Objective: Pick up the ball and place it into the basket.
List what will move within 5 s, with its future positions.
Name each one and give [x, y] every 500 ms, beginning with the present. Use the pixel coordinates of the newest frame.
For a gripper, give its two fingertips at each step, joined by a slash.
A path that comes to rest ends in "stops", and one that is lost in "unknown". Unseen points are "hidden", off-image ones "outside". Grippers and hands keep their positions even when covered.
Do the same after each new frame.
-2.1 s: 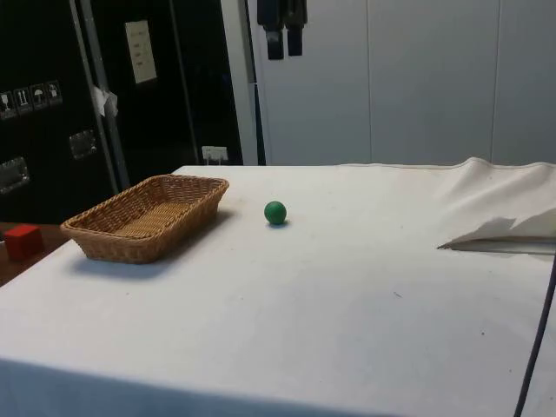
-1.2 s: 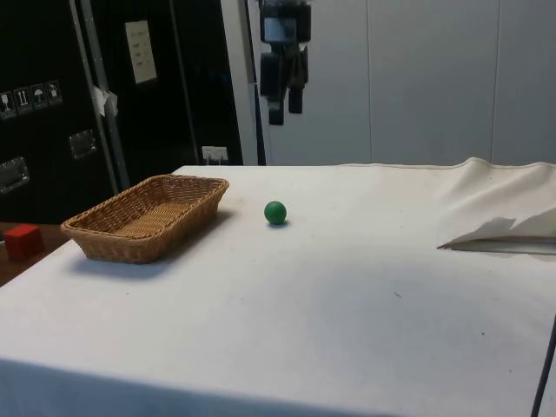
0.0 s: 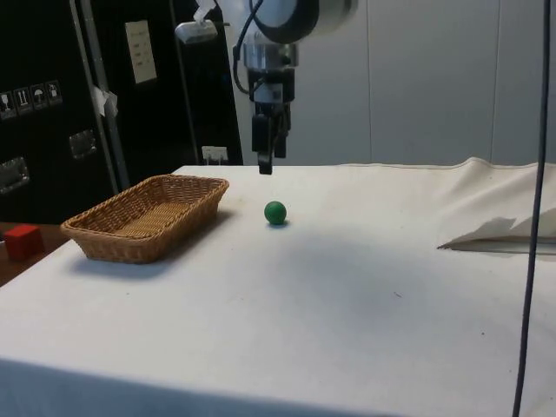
green ball: [275, 213] [275, 213] [275, 213] [275, 213] [275, 214] [270, 217] [266, 213] [259, 189] [250, 162] [240, 136] [220, 114]
black robot gripper: [265, 173]/[280, 156] [262, 187]/[277, 171] [262, 201]/[277, 186] [262, 213]/[278, 198] [264, 221]/[279, 207] [266, 223]/[277, 214] [265, 218]/[274, 211] [257, 193]/[267, 187] [250, 166]/[260, 161] [240, 140]/[250, 136] [219, 118]/[230, 115]

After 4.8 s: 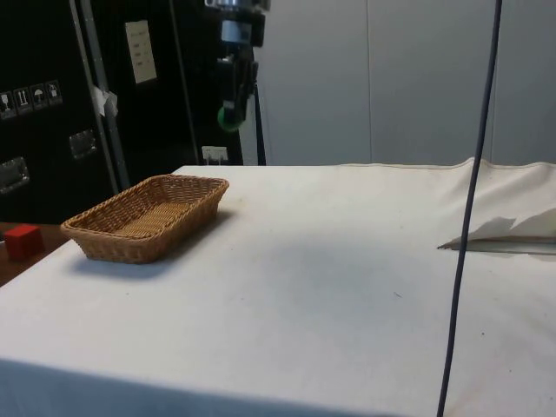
green ball: [229, 119] [206, 108] [179, 126] [152, 145] [131, 170] [130, 195] [135, 231] [172, 217] [191, 206] stops
black robot gripper: [228, 123]/[240, 120] [204, 111]/[215, 109] [176, 131]/[189, 128] [149, 151]/[162, 147] [127, 175]/[142, 171] [126, 202]/[141, 197] [128, 221]/[145, 212] [122, 216]/[147, 205] [115, 190]/[142, 180] [119, 171]/[146, 163] [132, 157]/[158, 149]

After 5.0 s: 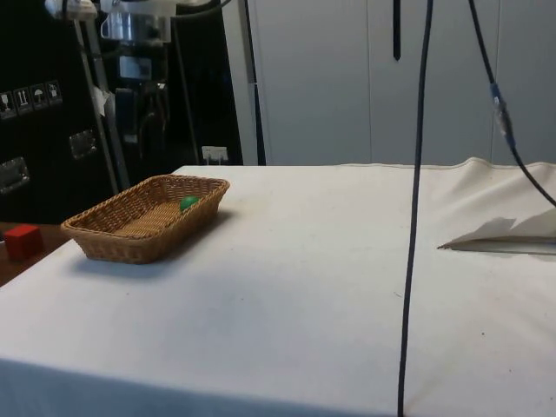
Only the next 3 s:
black robot gripper: [132, 157]/[158, 149] [149, 143]/[173, 136] [167, 129]/[188, 123] [184, 115]/[205, 110] [201, 111]/[221, 107] [211, 110]/[233, 105] [210, 111]/[236, 106]

